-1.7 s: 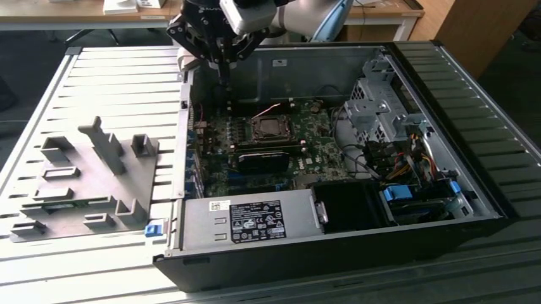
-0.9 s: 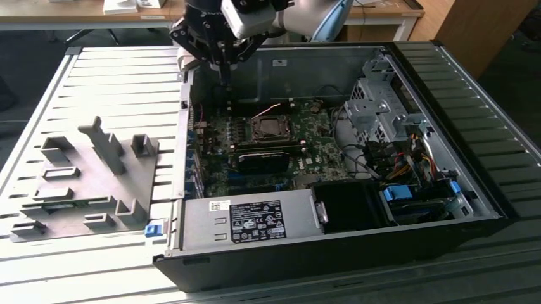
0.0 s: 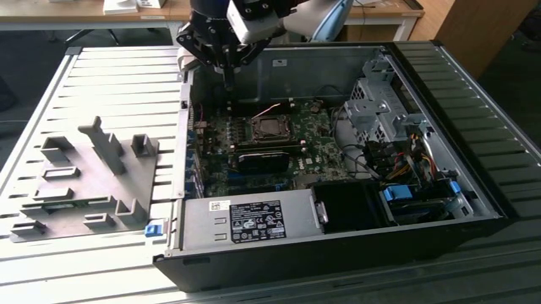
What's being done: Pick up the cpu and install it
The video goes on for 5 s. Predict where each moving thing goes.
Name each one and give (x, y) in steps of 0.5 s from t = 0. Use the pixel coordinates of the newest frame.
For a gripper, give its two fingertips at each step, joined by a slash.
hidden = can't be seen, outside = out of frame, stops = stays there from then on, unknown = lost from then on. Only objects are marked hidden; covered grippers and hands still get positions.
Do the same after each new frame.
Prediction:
gripper: (231, 94)/(231, 94) (236, 96)/(236, 96) (239, 98)/(238, 98) (242, 100)/(242, 100) (245, 101)/(244, 101) (246, 102)/(245, 102) (246, 103)/(246, 103) (247, 104)/(247, 104) (249, 105)/(249, 105) stops

